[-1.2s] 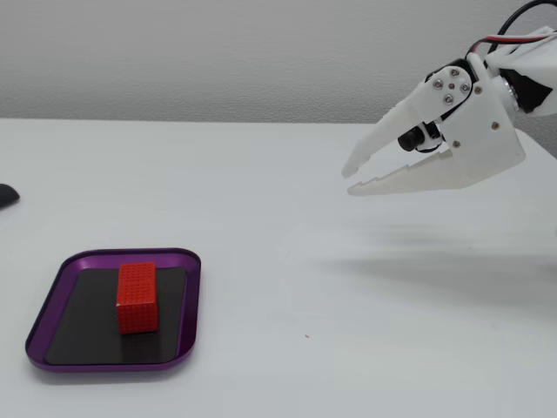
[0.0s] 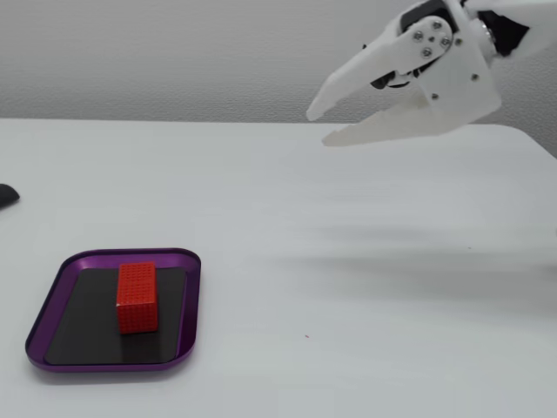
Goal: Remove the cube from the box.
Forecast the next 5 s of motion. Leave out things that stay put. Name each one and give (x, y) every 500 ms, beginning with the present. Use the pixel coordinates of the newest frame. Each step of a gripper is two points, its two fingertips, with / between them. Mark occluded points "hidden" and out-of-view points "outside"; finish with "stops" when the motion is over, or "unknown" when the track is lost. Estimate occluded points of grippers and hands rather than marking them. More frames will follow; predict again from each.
red block: (137, 297) (137, 297) (137, 297) (137, 297) (137, 297) (134, 296) (132, 293) (157, 247) (157, 80) (288, 196) (345, 310)
purple tray with black liner: (117, 311) (117, 311) (117, 311) (117, 311) (117, 311) (115, 311) (113, 311) (133, 312) stops
white robot gripper: (310, 118)/(324, 142) (208, 198)/(249, 214) (73, 213)/(155, 242) (86, 247)/(166, 273) (97, 276)/(174, 299) (98, 287)/(168, 309) (103, 300)/(152, 316) (128, 254)/(174, 272) (126, 73)/(167, 114) (260, 191)/(305, 217) (321, 313)/(372, 320)

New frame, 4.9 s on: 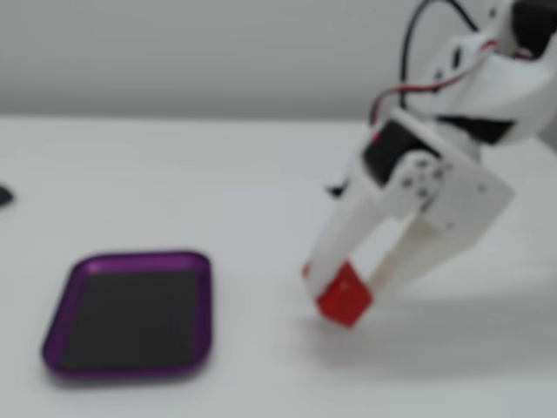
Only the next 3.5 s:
red block: (338, 292) (347, 327) (331, 328) (323, 328) stops
white robot gripper: (314, 292)/(364, 301) (321, 334)/(374, 338) (299, 311)/(359, 327) (298, 268)/(350, 291) (318, 221)/(348, 242) (339, 173)/(346, 194) (337, 174)/(340, 192) (336, 176)/(340, 194)

